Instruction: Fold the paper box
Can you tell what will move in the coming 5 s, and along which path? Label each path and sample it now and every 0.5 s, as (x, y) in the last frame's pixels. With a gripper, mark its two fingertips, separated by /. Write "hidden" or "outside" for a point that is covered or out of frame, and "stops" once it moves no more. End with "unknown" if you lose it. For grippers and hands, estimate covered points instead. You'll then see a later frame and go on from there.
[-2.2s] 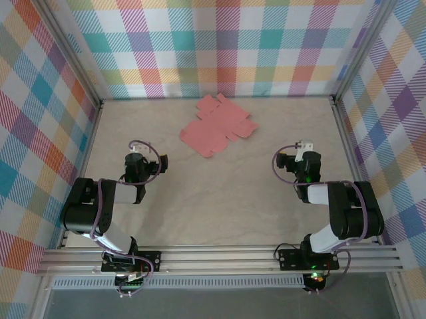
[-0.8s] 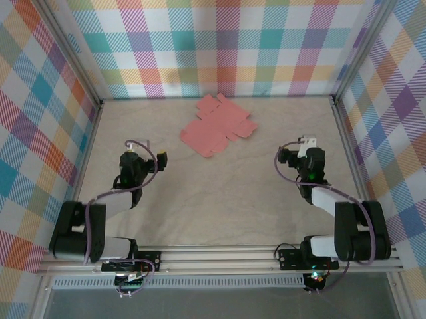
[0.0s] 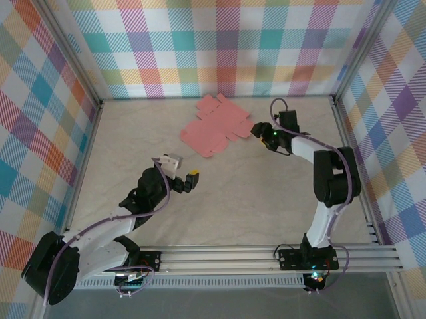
pink paper box: (217, 126) (217, 126) (220, 139) (212, 160) (210, 165) (212, 169) (215, 174) (220, 176) (223, 171) (222, 168) (222, 167)
robot's left gripper: (174, 160)/(196, 170) (165, 164)/(188, 172) (163, 168)/(186, 174) (175, 164)/(197, 168) (176, 163)/(196, 159) (173, 170)/(193, 164) (176, 180)/(195, 174) (182, 174)/(201, 168) (186, 170)/(205, 166) stops
robot's right gripper: (253, 132)/(260, 139) (247, 134)/(248, 135) (251, 149)/(251, 149) (238, 169)/(244, 178) (250, 141)/(262, 151) (242, 148)/(246, 152) (253, 169)/(254, 170) (259, 165)/(270, 175) (254, 163)/(262, 174) (252, 157)/(259, 167) (255, 154)/(265, 162)

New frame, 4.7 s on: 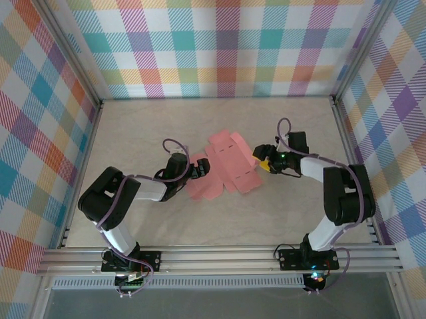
robot's right gripper: (251, 155)/(259, 163) (256, 150)/(269, 157) (251, 158)/(262, 165) (250, 158)/(258, 163) (250, 155)/(254, 157) (252, 159)/(252, 159) (251, 157)/(251, 157) (250, 157)/(250, 157) stops

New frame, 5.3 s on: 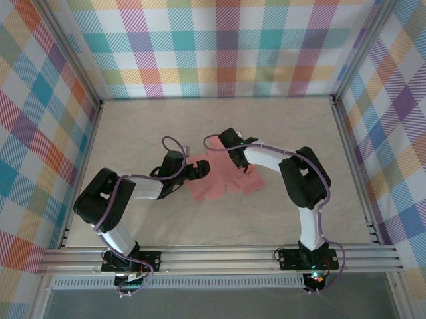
pink paper box: (221, 169) (223, 162) (219, 171) (216, 179) (217, 183) (218, 189) (218, 190) (223, 193) (220, 186) (220, 181) (220, 178)
robot's left gripper: (189, 168)/(207, 166) (181, 171)/(200, 168) (189, 153)/(208, 156) (205, 137)/(219, 143) (212, 141)/(220, 148) (219, 146)/(222, 153) (222, 152)/(222, 153) (223, 157)/(223, 157) (231, 155)/(231, 155) (234, 153)/(234, 154) (236, 154)/(237, 154)
robot's right gripper: (249, 154)/(249, 154) (252, 152)/(252, 152) (247, 159)/(247, 159) (243, 162)/(243, 162) (245, 162)/(245, 162) (243, 167)/(243, 167) (242, 166)/(242, 166) (245, 165)/(245, 165) stops

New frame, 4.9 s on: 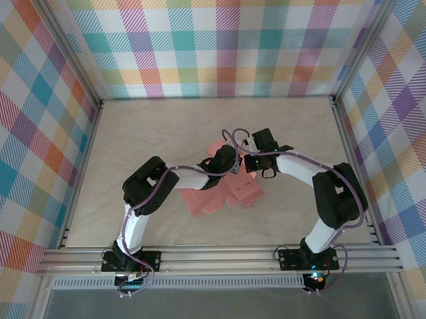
robot's left gripper: (236, 154)/(237, 154) (238, 156)/(238, 156) (240, 161)/(240, 161) (240, 162)/(240, 162) (240, 162)/(240, 162) (236, 160)/(240, 163) (201, 149)/(217, 154) (197, 156)/(207, 157) (202, 158)/(210, 159) (205, 163)/(209, 163) (210, 166)/(211, 166)
robot's right gripper: (247, 163)/(248, 163) (246, 165)/(248, 164) (242, 164)/(251, 161) (245, 171)/(251, 170) (249, 173)/(250, 172) (251, 172)/(251, 172) (249, 167)/(249, 167) (246, 167)/(246, 167) stops

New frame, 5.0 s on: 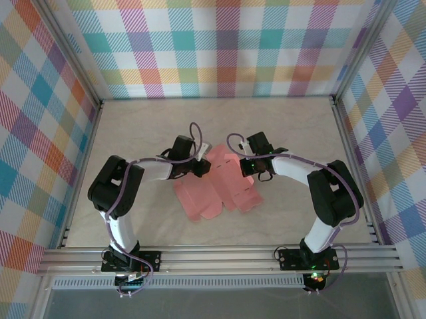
pink paper box: (217, 182) (223, 188) (227, 187) (225, 185) (222, 182) (222, 182) (225, 184) (222, 184) stops
robot's left gripper: (210, 166)/(211, 166) (214, 173)/(214, 174) (216, 173)/(217, 174) (215, 171)/(216, 172) (202, 157)/(216, 167) (176, 140)/(195, 142) (176, 149)/(194, 148) (174, 148)/(192, 147) (172, 149)/(190, 148) (172, 149)/(186, 145) (170, 149)/(183, 144)
robot's right gripper: (243, 167)/(243, 167) (243, 169)/(243, 169) (245, 168)/(245, 168) (246, 168)/(246, 168) (245, 163)/(245, 163) (240, 159)/(241, 159) (236, 158)/(236, 158) (232, 155)/(232, 155) (229, 157)/(229, 157) stops

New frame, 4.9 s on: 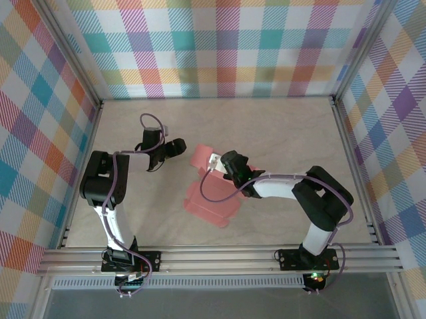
robot's left gripper: (170, 149)/(183, 144) (172, 148)/(184, 144) (183, 152)/(193, 150) (189, 155)/(199, 157) (189, 161)/(198, 163) (187, 163)/(197, 165) (187, 162)/(197, 165) (190, 164)/(200, 168) (198, 164)/(206, 168) (207, 164)/(211, 167) (208, 162)/(213, 164)
robot's right gripper: (230, 158)/(230, 158) (224, 157)/(224, 157) (223, 155)/(223, 155) (224, 154)/(224, 154) (222, 155)/(222, 155) (222, 155)/(222, 155) (219, 156)/(219, 156) (222, 158)/(222, 158) stops

